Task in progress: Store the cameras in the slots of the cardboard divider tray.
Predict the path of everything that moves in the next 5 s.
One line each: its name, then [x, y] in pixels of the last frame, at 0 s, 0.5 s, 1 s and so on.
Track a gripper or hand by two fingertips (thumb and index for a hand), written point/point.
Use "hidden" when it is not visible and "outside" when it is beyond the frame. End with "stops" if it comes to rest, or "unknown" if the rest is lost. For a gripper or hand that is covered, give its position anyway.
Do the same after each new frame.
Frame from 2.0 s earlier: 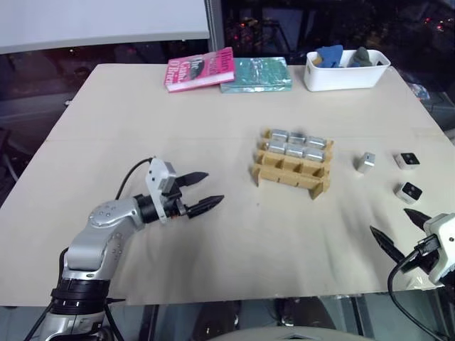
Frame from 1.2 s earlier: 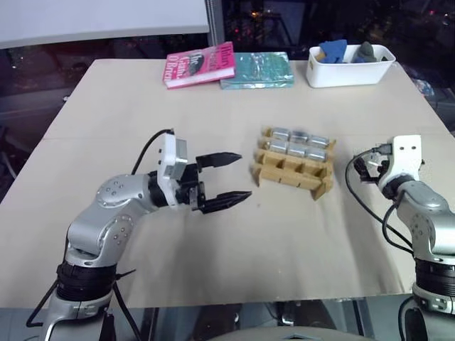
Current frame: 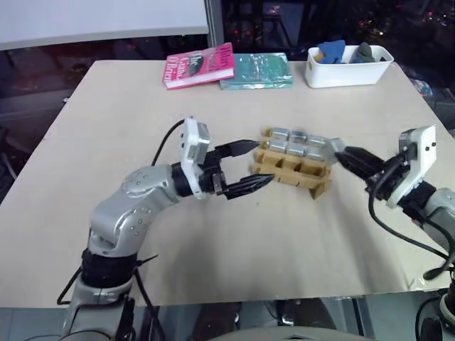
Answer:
small silver camera: [333, 151] [298, 166] [292, 163] [284, 153] [277, 144] [275, 151] [273, 158] [272, 163] stops
left gripper: [259, 143]/[274, 176] [277, 150]/[284, 182] [284, 156]/[290, 175] [276, 147]/[281, 162] [271, 140]/[273, 151] [268, 140]/[269, 159] [265, 140]/[266, 167] [269, 152]/[274, 186] [269, 160]/[281, 194] [272, 161]/[284, 196] [274, 162]/[287, 196]
right gripper: [335, 154]/[343, 148] [306, 169]/[312, 156] [300, 168]/[307, 155] [324, 189]/[339, 171] [345, 205]/[366, 185] [361, 201]/[387, 187] [377, 198]/[409, 189] [400, 193]/[433, 190] [397, 184]/[429, 187] [395, 183]/[428, 186] [404, 188]/[424, 188]

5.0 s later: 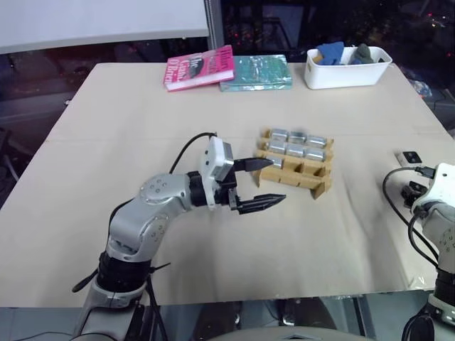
small silver camera with black face: [414, 191] [334, 167] [315, 158] [302, 155] [291, 158] [292, 162] [291, 166] stops
left gripper: [274, 162]/[287, 196] [281, 147]/[299, 165] [296, 149]/[305, 158] [298, 149]/[304, 156] [289, 148]/[295, 162] [294, 150]/[297, 167] [299, 143]/[301, 170] [291, 136]/[303, 161] [279, 148]/[295, 172] [267, 148]/[283, 173] [264, 149]/[279, 173]
right gripper: [404, 188]/[424, 188] [322, 175]/[343, 156] [302, 169]/[323, 147] [308, 180]/[331, 156] [335, 209]/[365, 183] [341, 212]/[375, 187] [347, 212]/[385, 190] [379, 158]/[412, 155] [396, 155]/[424, 156] [391, 155]/[421, 154] [389, 154]/[420, 153]
human hand on the left: outside outside outside outside outside outside outside outside [1, 302]/[2, 286] [3, 285]/[10, 262] [2, 278]/[9, 253]

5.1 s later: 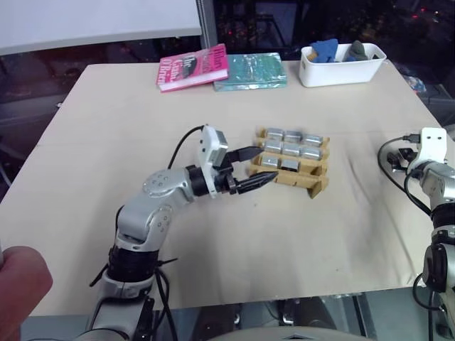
small silver camera with black face: [408, 160] [408, 160] [408, 160] [391, 154] [328, 145] [309, 145] [297, 144] [303, 154] [309, 163] [313, 170] [313, 170]
left gripper: [264, 149]/[279, 173] [262, 149]/[277, 172] [259, 149]/[274, 171] [262, 144]/[276, 158] [299, 132]/[305, 135] [305, 138]/[310, 142] [296, 136]/[301, 139] [304, 144]/[308, 152] [312, 152]/[315, 165] [306, 150]/[309, 172] [239, 136]/[253, 158]
right gripper: [389, 153]/[419, 153] [389, 153]/[419, 153] [389, 153]/[419, 153] [381, 155]/[401, 150] [317, 156]/[337, 136] [297, 158]/[317, 133] [304, 175]/[334, 146] [321, 186]/[355, 158] [339, 196]/[376, 171] [347, 206]/[385, 181] [354, 215]/[382, 191]
human hand on the left: [1, 277]/[9, 252] [1, 281]/[4, 256] [0, 286]/[2, 262] outside outside outside outside outside outside outside outside

